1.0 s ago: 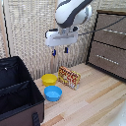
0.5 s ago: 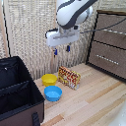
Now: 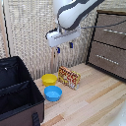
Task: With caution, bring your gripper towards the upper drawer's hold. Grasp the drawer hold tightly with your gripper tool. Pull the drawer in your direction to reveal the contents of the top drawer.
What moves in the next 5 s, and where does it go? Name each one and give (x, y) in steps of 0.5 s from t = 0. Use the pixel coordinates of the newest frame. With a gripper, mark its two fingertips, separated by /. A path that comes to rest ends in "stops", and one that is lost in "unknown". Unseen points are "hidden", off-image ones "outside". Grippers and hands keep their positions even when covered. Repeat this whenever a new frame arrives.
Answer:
gripper: (71, 47)/(60, 51) (73, 44)/(63, 50) (76, 43)/(67, 51) (75, 40)/(68, 49) (74, 37)/(68, 47) (79, 33)/(75, 44) (89, 28)/(85, 40) (99, 26)/(96, 38) (112, 26)/(107, 38) (123, 27)/(117, 39) (122, 31)/(118, 39)

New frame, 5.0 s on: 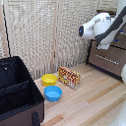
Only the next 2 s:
brown fabric drawer with rope handle: (114, 31) (114, 31) (112, 33) (109, 35) (106, 37)
gripper: (122, 31)/(118, 39) (122, 31)/(121, 33) (116, 33)/(116, 35) (107, 36)/(107, 38) (98, 40)/(98, 42)

